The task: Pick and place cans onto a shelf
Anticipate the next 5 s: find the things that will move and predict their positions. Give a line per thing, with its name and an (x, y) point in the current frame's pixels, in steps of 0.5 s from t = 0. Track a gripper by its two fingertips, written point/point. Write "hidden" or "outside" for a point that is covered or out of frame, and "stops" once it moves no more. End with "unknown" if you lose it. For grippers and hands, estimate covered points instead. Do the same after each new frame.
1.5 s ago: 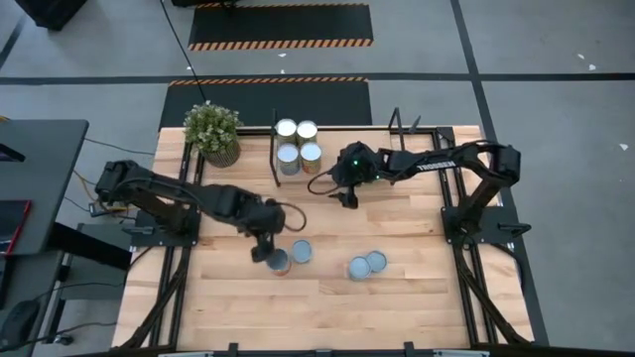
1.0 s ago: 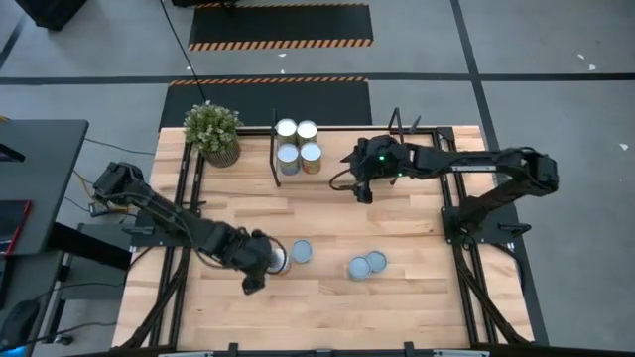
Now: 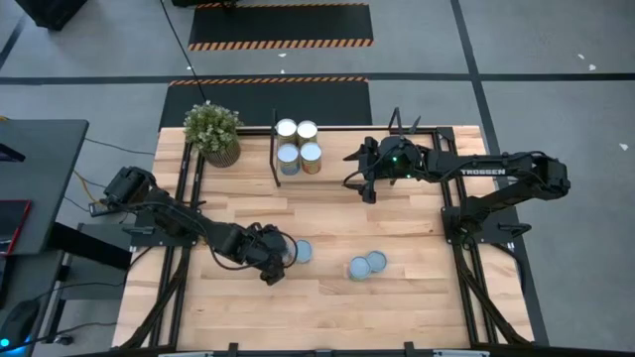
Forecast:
can with red-orange label: (282, 255) (300, 227) (317, 198) hidden (342, 157) stops
robot's left gripper: (275, 245)/(285, 264) (285, 216)/(293, 233) (317, 190)/(321, 210) (338, 163)/(344, 181) (339, 153)/(347, 170) (337, 152)/(344, 169) stops
robot's right gripper: (342, 186)/(343, 161) (343, 188)/(344, 163) (341, 200)/(339, 175) (363, 165)/(373, 141) (369, 163)/(379, 140) (367, 168)/(375, 144) stops

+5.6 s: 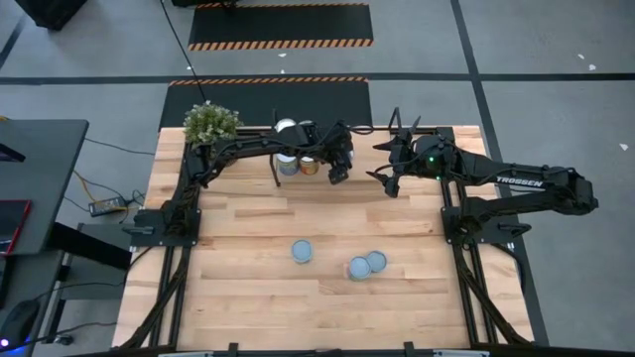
robot's left gripper: (338, 150)/(345, 167) (337, 152)/(345, 169) (334, 145)/(342, 167) (329, 148)/(337, 171) (325, 147)/(332, 171) (321, 137)/(330, 161) (320, 136)/(330, 160) (319, 135)/(329, 159) (317, 134)/(326, 157) (319, 137)/(329, 160) (320, 137)/(330, 161)
robot's right gripper: (366, 173)/(373, 148) (366, 173)/(373, 148) (366, 173)/(373, 148) (366, 174)/(372, 149) (356, 176)/(364, 154) (357, 159)/(367, 138) (350, 159)/(360, 138) (343, 176)/(349, 154) (351, 177)/(357, 154) (358, 147)/(370, 127) (349, 149)/(359, 129)

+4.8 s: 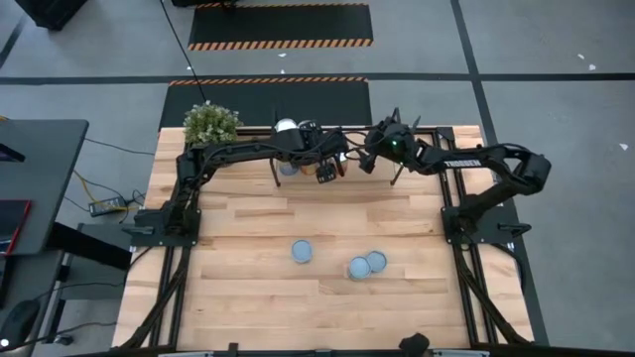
robot's left gripper: (321, 139)/(330, 162) (320, 135)/(329, 159) (317, 133)/(326, 156) (320, 142)/(329, 165) (318, 137)/(328, 160) (316, 136)/(326, 159) (315, 138)/(325, 161) (320, 146)/(331, 168) (315, 142)/(326, 164) (312, 145)/(323, 168) (303, 148)/(313, 173)
robot's right gripper: (354, 147)/(365, 128) (349, 157)/(358, 137) (348, 173)/(355, 152) (354, 155)/(365, 134) (348, 163)/(357, 142) (348, 170)/(357, 149) (353, 167)/(362, 146) (351, 156)/(360, 135) (348, 166)/(356, 144) (350, 164)/(360, 143) (343, 162)/(354, 141)

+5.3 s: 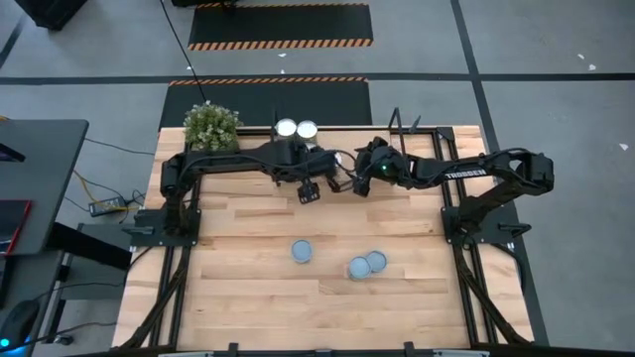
can with red-orange label: (331, 165) (331, 165) (331, 165) (330, 162) (326, 152) (325, 148) stops
robot's left gripper: (302, 157)/(311, 182) (299, 178)/(305, 203) (298, 179)/(308, 204) (297, 170)/(309, 195) (288, 165)/(302, 187) (285, 165)/(300, 186) (280, 162)/(296, 183) (269, 163)/(286, 184) (240, 160)/(262, 174) (244, 154)/(262, 164) (256, 157)/(274, 162)
robot's right gripper: (346, 172)/(355, 150) (345, 193)/(351, 170) (340, 185)/(348, 162) (338, 177)/(347, 156) (330, 161)/(342, 141) (329, 158)/(340, 138) (331, 152)/(341, 132) (333, 162)/(342, 141) (333, 174)/(342, 151) (331, 185)/(338, 161) (331, 186)/(338, 162)

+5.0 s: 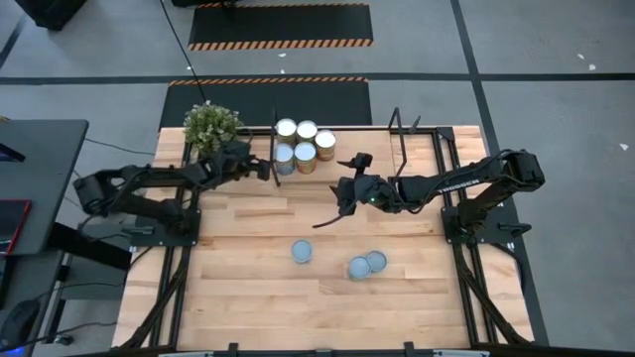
short can with pale label: (302, 252) (302, 252) (302, 252) (302, 252) (298, 255) (297, 256) (301, 252) (305, 248) hidden (333, 164) (334, 158)
robot's left gripper: (256, 157)/(274, 162) (259, 153)/(276, 160) (250, 155)/(269, 165) (261, 166)/(277, 179) (257, 175)/(273, 191) stops
robot's right gripper: (331, 186)/(338, 162) (331, 188)/(338, 164) (323, 224)/(322, 199) (318, 249)/(314, 224) (312, 258)/(309, 232) (306, 267)/(300, 241) (298, 265)/(292, 241) (313, 239)/(310, 218) (331, 189)/(335, 169) (328, 171)/(335, 153) (328, 166)/(336, 147)

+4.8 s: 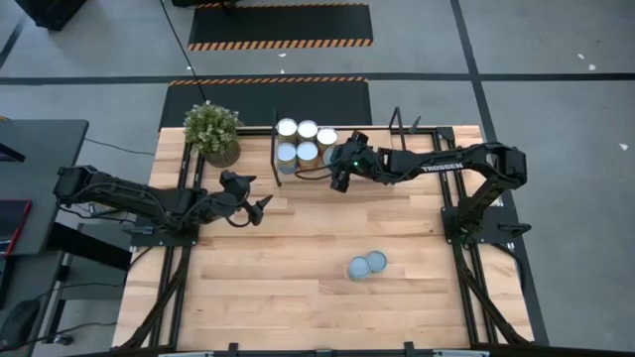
robot's right gripper: (328, 166)/(336, 148) (331, 163)/(339, 145) (330, 166)/(338, 148) (326, 172)/(333, 155) (326, 172)/(335, 151) (325, 177)/(333, 154) (335, 250)/(332, 224) (350, 282)/(342, 255) (383, 267)/(377, 241) (367, 279)/(360, 254) (359, 275)/(353, 253)

